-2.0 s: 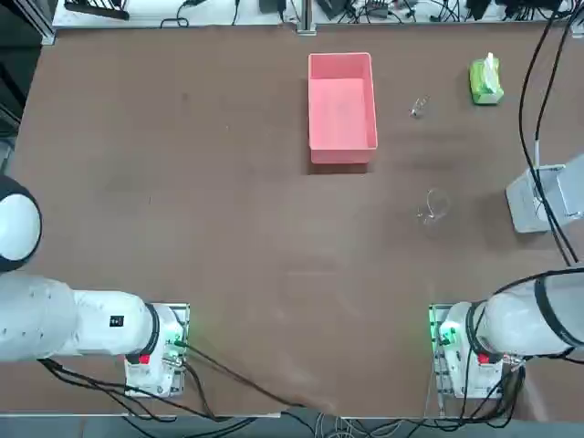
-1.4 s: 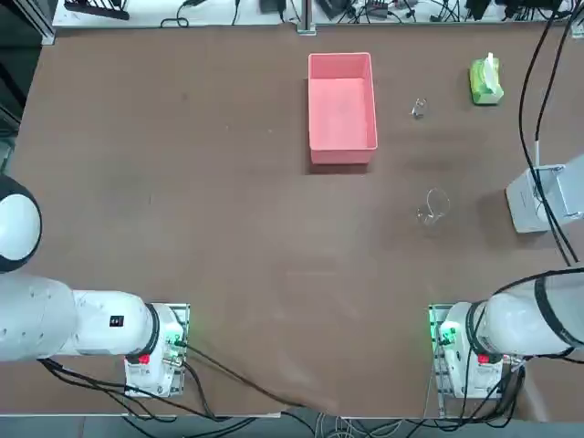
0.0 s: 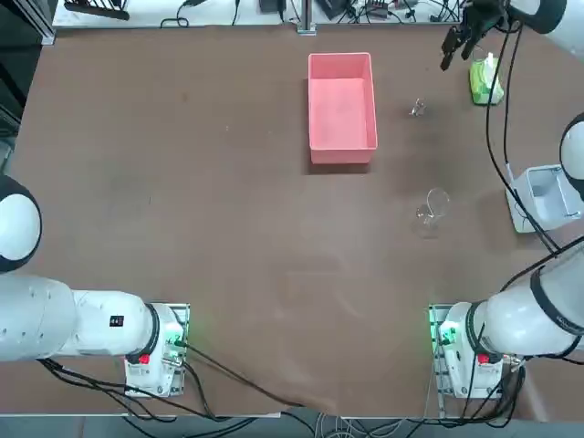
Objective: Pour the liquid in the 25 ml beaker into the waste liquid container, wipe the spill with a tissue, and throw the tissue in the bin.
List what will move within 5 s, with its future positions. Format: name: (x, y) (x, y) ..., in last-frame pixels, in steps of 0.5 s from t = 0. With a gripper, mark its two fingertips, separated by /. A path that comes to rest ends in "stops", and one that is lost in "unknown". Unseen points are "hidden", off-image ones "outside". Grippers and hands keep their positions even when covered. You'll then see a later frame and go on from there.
right black gripper: (443, 68)/(464, 58) (442, 67)/(447, 60) (454, 49)/(448, 70) (445, 69)/(444, 90) (439, 88)/(441, 109) (435, 91)/(437, 113) (436, 89)/(438, 112) (432, 89)/(435, 112) (428, 89)/(430, 112) (426, 89)/(429, 113) (423, 91)/(425, 114)

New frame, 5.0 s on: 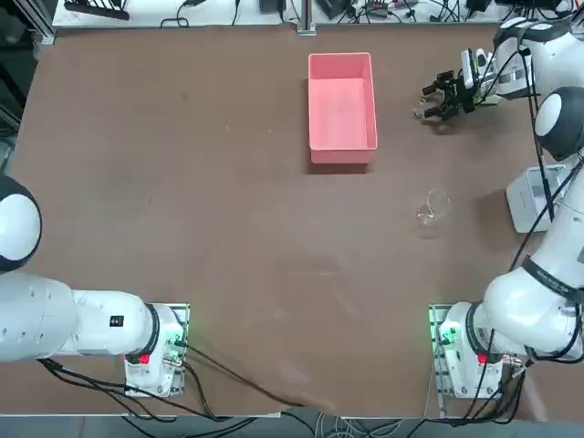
small glass beaker: (419, 108) (419, 108) (419, 108) (419, 108) (419, 108) (419, 108) (419, 108) (419, 108) (417, 107) (418, 98) (418, 87)
right black gripper: (423, 91)/(425, 114) (421, 90)/(423, 113) (420, 89)/(421, 112) (419, 90)/(420, 113) (417, 91)/(419, 114) (415, 92)/(417, 115) (413, 94)/(415, 117) (413, 95)/(415, 116) (411, 97)/(413, 115) (411, 89)/(413, 105) (411, 76)/(413, 93)

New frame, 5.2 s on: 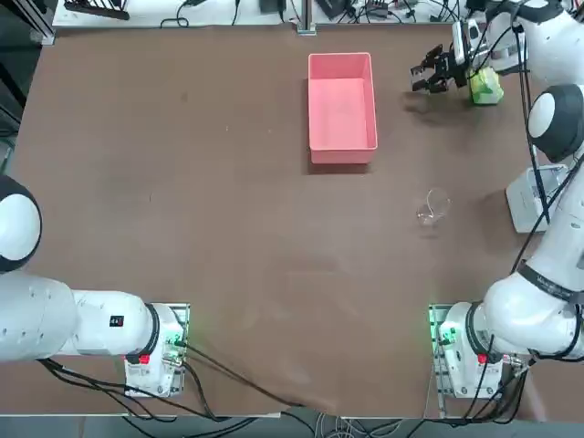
small glass beaker: (419, 81) (418, 63) (407, 56) (391, 57) (385, 59) (384, 60) (383, 62) (378, 64) (372, 68) stops
right black gripper: (412, 70)/(413, 88) (411, 55)/(413, 72) (401, 48)/(403, 66) (386, 52)/(387, 70) (381, 56)/(382, 74) (383, 58)/(382, 75) (384, 59)/(383, 76) (381, 63)/(380, 80) (376, 68)/(376, 84) stops

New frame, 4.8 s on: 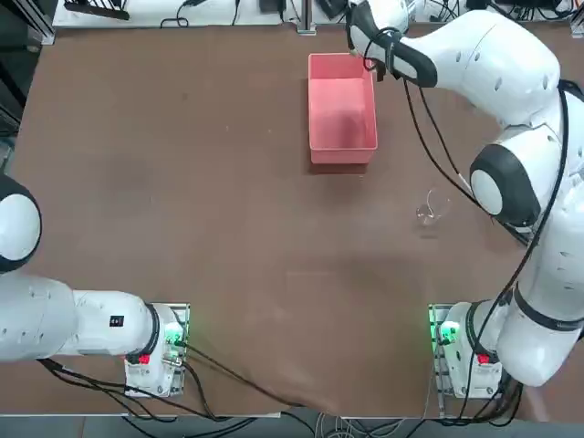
small glass beaker: (369, 67) hidden hidden hidden hidden hidden hidden hidden hidden hidden (401, 52)
right black gripper: (373, 66)/(379, 80) (370, 67)/(377, 79) (365, 70)/(372, 81) (358, 78)/(366, 87) (352, 89)/(362, 96) (351, 92)/(362, 99) (351, 93)/(362, 99) (353, 88)/(363, 95) (361, 67)/(369, 78) (380, 50)/(382, 64) (401, 49)/(399, 65)

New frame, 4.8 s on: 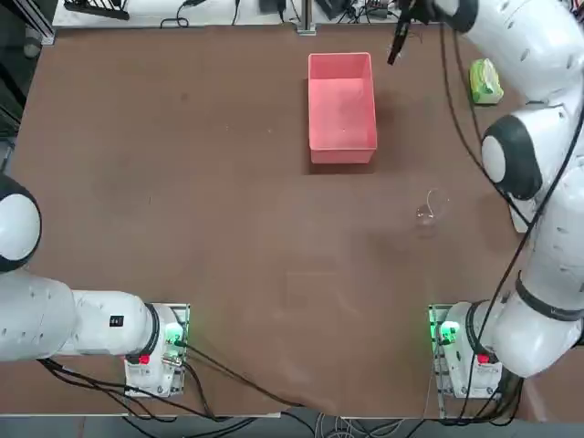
small glass beaker: (391, 51) (412, 53) (419, 68) (423, 81) (427, 94) (428, 102) (427, 105) stops
right black gripper: (392, 48)/(390, 64) (410, 49)/(409, 66) (414, 64)/(416, 79) (418, 76)/(421, 91) (422, 87)/(426, 102) (424, 94)/(427, 109) (422, 96)/(426, 111) (423, 96)/(427, 113) (423, 96)/(428, 115) (426, 94)/(431, 116) (437, 93)/(443, 115)

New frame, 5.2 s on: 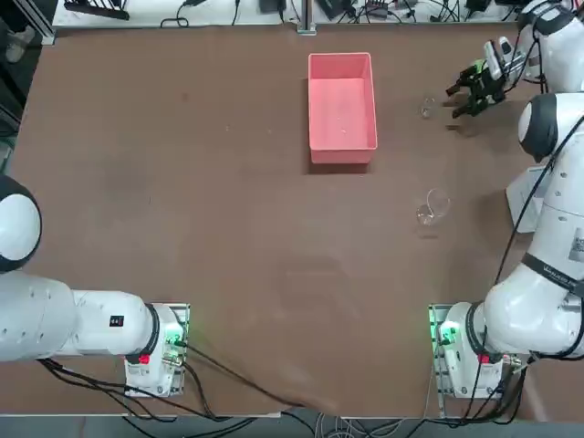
right black gripper: (447, 92)/(454, 115) (469, 69)/(474, 90) (480, 50)/(477, 70) (484, 45)/(478, 61) (482, 51)/(477, 63) (480, 55)/(478, 68) (482, 58)/(481, 71) (485, 61)/(484, 74) (488, 63)/(487, 78) stops

